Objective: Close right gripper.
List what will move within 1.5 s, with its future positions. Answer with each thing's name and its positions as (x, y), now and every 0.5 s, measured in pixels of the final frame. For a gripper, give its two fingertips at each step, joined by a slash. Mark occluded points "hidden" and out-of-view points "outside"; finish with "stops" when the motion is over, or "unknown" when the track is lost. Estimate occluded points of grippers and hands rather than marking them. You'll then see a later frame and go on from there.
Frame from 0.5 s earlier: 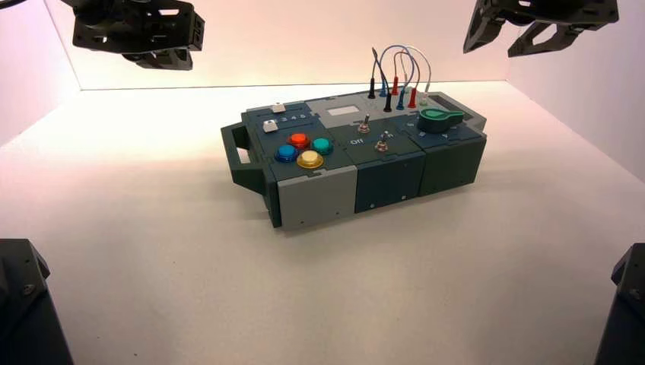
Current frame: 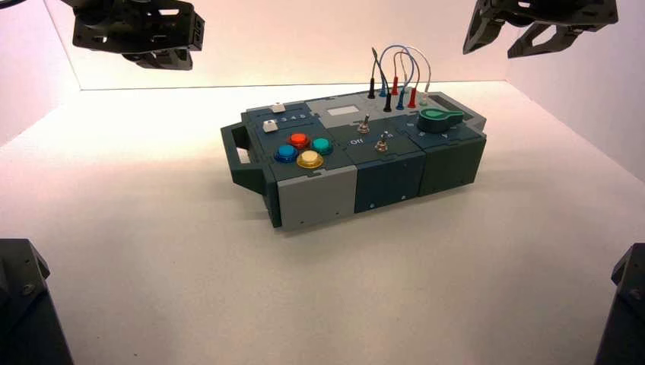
right gripper: (464, 52)/(508, 55) (465, 55)/(504, 60) (474, 58)/(496, 61) (483, 60)/(488, 62)

